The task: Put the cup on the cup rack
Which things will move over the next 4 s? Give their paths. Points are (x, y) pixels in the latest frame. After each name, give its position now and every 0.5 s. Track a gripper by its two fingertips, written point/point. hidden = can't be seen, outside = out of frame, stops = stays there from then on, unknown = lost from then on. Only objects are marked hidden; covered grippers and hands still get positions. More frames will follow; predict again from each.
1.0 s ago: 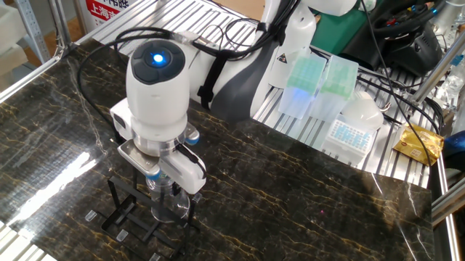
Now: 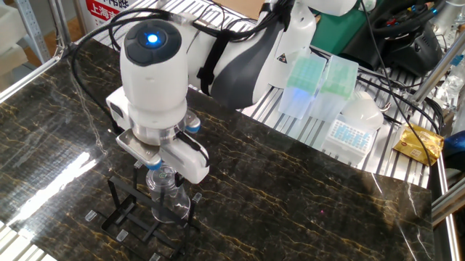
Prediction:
gripper: (148, 161)/(178, 184) (158, 145)/(189, 168) (183, 128)/(215, 152) (192, 117)/(225, 140) (192, 108)/(226, 130) (192, 107)/(226, 128) (195, 108)/(229, 128) stops

